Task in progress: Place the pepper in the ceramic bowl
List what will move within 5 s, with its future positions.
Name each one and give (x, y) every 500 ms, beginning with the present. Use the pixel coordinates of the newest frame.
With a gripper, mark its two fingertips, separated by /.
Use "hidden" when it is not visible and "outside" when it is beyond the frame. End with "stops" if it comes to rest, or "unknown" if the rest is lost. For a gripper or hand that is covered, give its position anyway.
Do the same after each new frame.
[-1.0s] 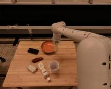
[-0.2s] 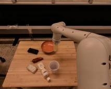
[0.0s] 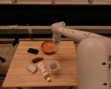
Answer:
robot's right gripper: (54, 51)/(54, 45) (54, 51)/(54, 45) (54, 51)/(54, 45) (54, 51)/(53, 45) (47, 57)/(45, 49) (40, 63)/(36, 55) (37, 63)/(34, 55) (36, 63)/(33, 56) (37, 63)/(34, 56) (37, 63)/(34, 57) (37, 63)/(35, 57)

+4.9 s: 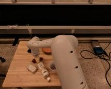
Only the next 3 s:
dark red pepper: (37, 60) (38, 60) (36, 55) (40, 48) (44, 44) (46, 44) (46, 47)
robot's right gripper: (37, 63)/(35, 57) (37, 61)/(36, 59) (36, 55)/(35, 55) (38, 47)/(38, 47) (44, 46)/(42, 41) (46, 48)/(44, 40) (47, 48)/(45, 40)

